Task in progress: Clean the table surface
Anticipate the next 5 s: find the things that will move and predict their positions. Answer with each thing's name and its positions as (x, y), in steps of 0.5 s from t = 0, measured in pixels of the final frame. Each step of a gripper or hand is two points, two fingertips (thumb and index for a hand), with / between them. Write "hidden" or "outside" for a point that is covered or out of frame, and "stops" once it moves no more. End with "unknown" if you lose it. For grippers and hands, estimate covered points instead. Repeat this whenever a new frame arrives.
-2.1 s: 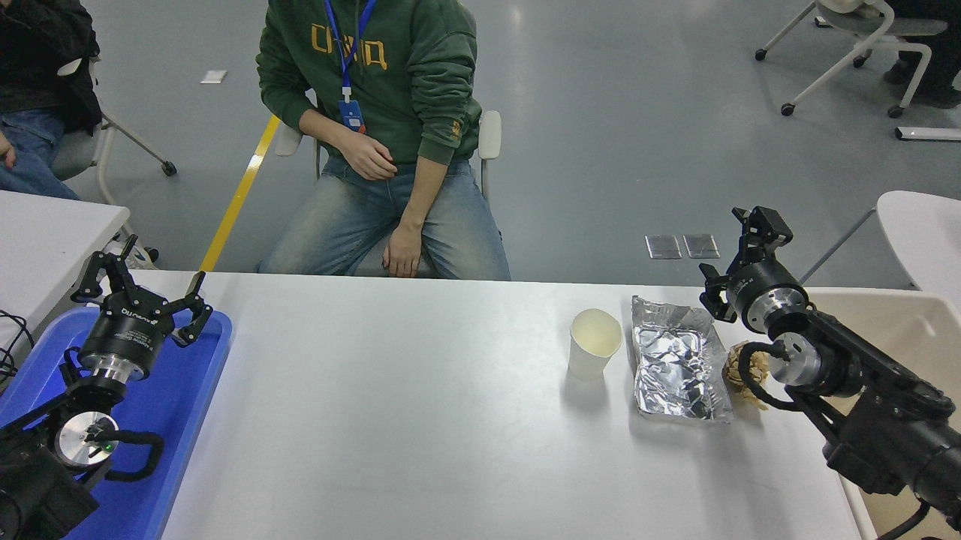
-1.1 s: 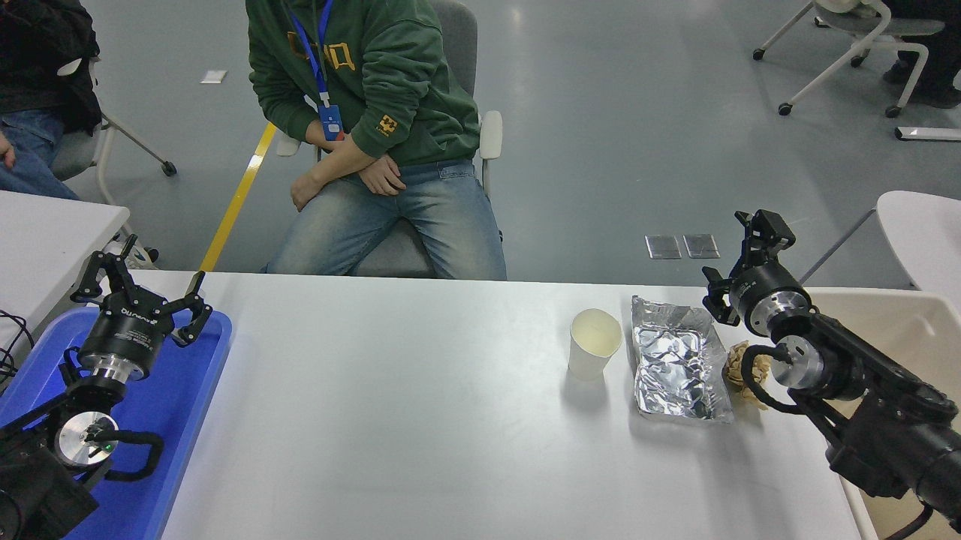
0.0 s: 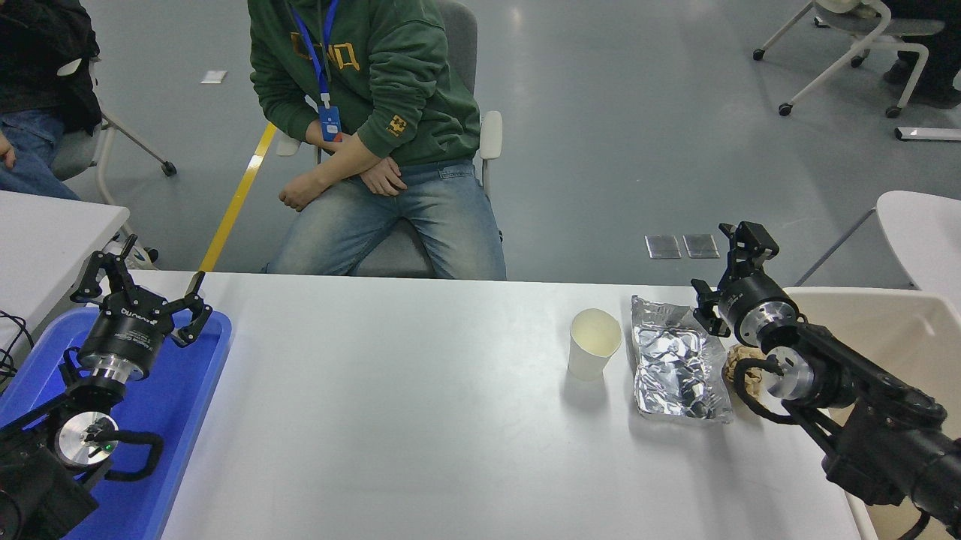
white paper cup: (593, 343) (593, 343) (593, 343) (593, 343) (593, 343) (593, 343) (593, 343) (593, 343) (590, 341) (591, 330) (622, 298)
robot's right gripper: (728, 222)/(700, 273) (704, 218)/(687, 271) (672, 214)/(676, 265) (632, 244)/(659, 283) (613, 290)/(653, 314) (603, 335)/(649, 347) (599, 338)/(647, 348) (592, 342)/(623, 346) (600, 339)/(600, 339) (600, 331)/(600, 331) (634, 302)/(634, 302)

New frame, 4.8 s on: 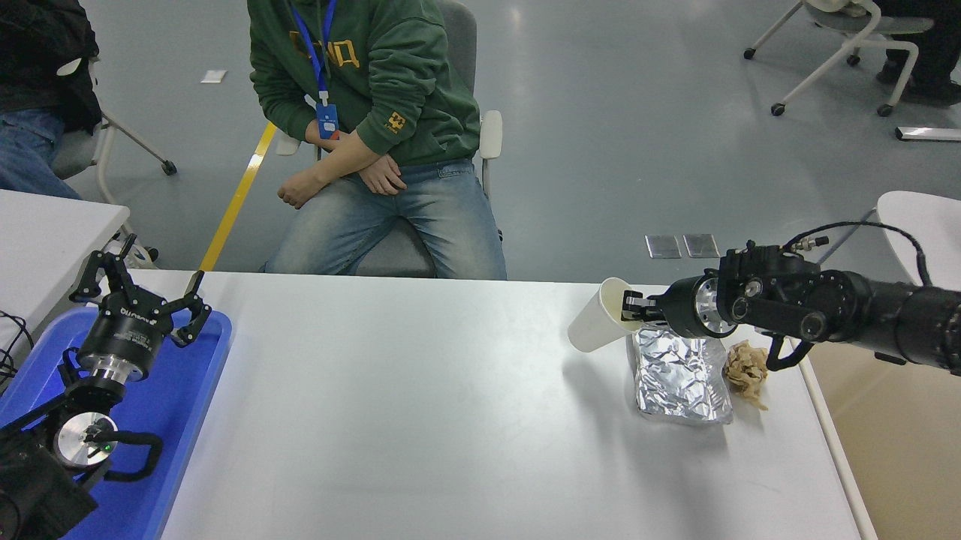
white paper cup: (604, 315) (660, 265) (719, 237) (749, 225) (789, 224) (883, 244) (927, 289) (921, 328) (922, 354) (922, 367) hidden
human hand on the left: (278, 192)/(288, 206) (272, 186)/(279, 201) (250, 177)/(255, 194) (220, 170)/(223, 186) (201, 164)/(204, 181) (209, 166)/(213, 184) (231, 177)/(237, 193) (239, 177)/(245, 193) (239, 178)/(245, 194) (233, 172)/(240, 189) outside
human hand on the right: (399, 172)/(405, 187) (392, 177)/(397, 190) (361, 177)/(365, 191) (323, 176)/(328, 191) (300, 174)/(305, 189) (309, 174)/(315, 189) (339, 171)/(343, 186) stops
robot's right gripper: (619, 316)/(619, 316) (677, 268)/(677, 268) (734, 235)/(734, 235) (770, 226)/(770, 226) (789, 223)/(789, 223) (905, 245)/(905, 245) (959, 300)/(959, 300) (941, 339)/(941, 339) (948, 369)/(948, 369) (932, 353)/outside (937, 343)/outside

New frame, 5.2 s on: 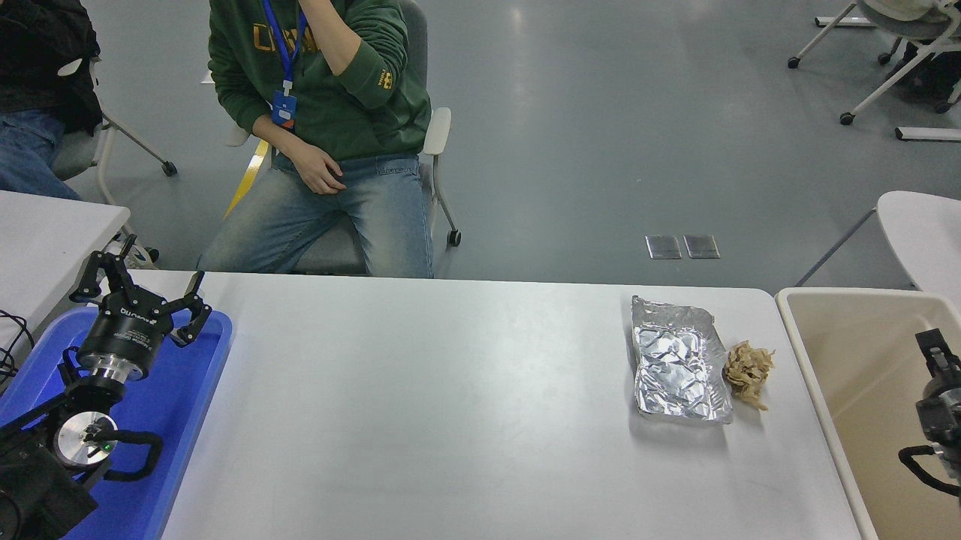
human hand on the left: outside outside outside outside outside outside outside outside outside (192, 120)/(194, 135) (225, 158)/(227, 173)
human hand on the right: (341, 172)/(344, 187) (321, 180)/(322, 195) (303, 184)/(306, 199) (308, 183)/(311, 198) stops
robot's right gripper: (935, 339)/outside (934, 316)/outside (909, 252)/(919, 308) (801, 159)/(792, 219) (748, 101)/(731, 167) (747, 97)/(730, 164) (691, 152)/(684, 208) (670, 201)/(662, 249) (671, 214)/(660, 262) (683, 208)/(652, 256) (679, 213)/(638, 257)

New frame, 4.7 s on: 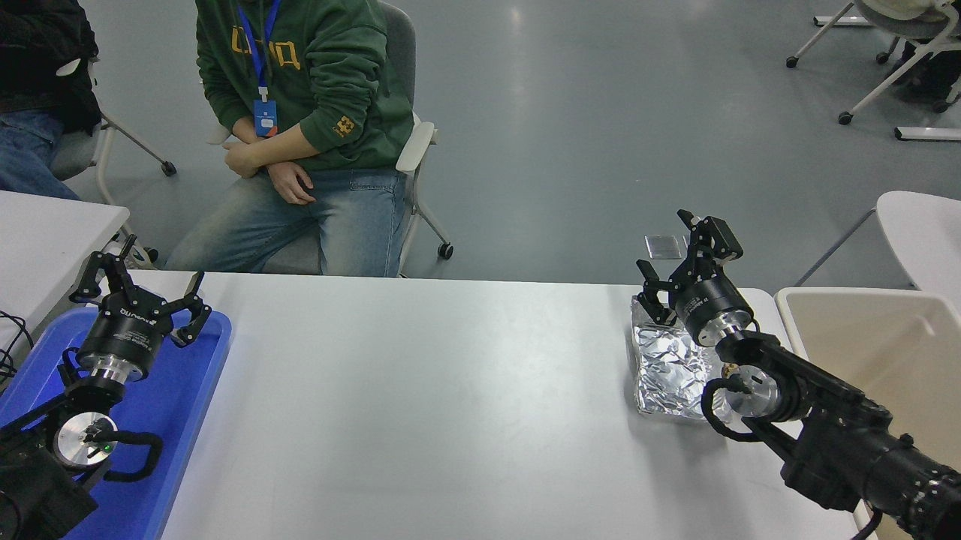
human hand on the left: (224, 145)/(228, 164) (227, 166)/(227, 180) stops
robot's right gripper: (683, 209)/(645, 255) (678, 216)/(636, 260) (668, 248)/(647, 297) (675, 274)/(677, 327) (670, 312)/(695, 353) (678, 345)/(718, 371) (671, 376)/(717, 391) (680, 387)/(729, 395) (683, 402)/(730, 406) (685, 403)/(730, 406) (671, 405)/(711, 407)

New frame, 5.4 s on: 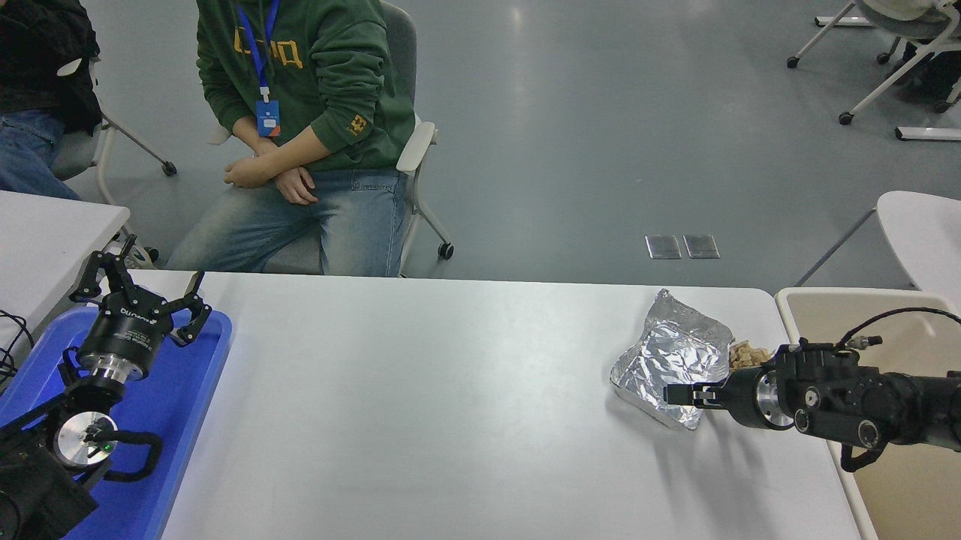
aluminum foil tray: (673, 359) (665, 354) (669, 355) (680, 345) (730, 293) (808, 229) (833, 211) (909, 222) (954, 278) (959, 324) (959, 351)
robot's right gripper: (661, 396)/(700, 397) (678, 394)/(678, 394) (688, 395)/(688, 395) (701, 383)/(701, 383) (755, 332)/(755, 332) (833, 269)/(833, 269) (859, 255)/(859, 255) (935, 264)/(935, 264) outside outside outside

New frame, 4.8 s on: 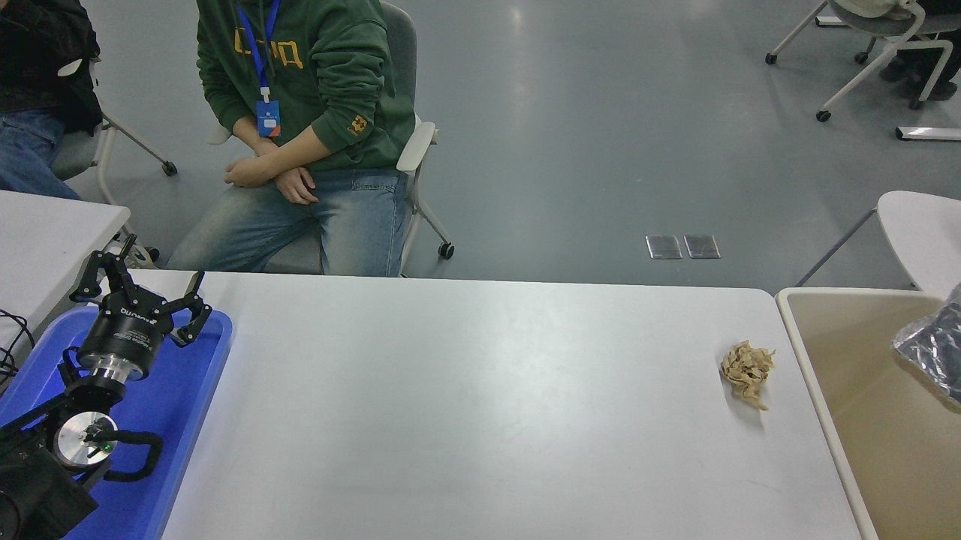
robot's right gripper: outside outside outside (952, 356)/outside (923, 300)/(935, 357) (834, 250)/(815, 304) (760, 223)/(723, 271) (703, 243)/(663, 288) (686, 254)/(652, 299) (684, 253)/(653, 299) (682, 262)/(673, 309)

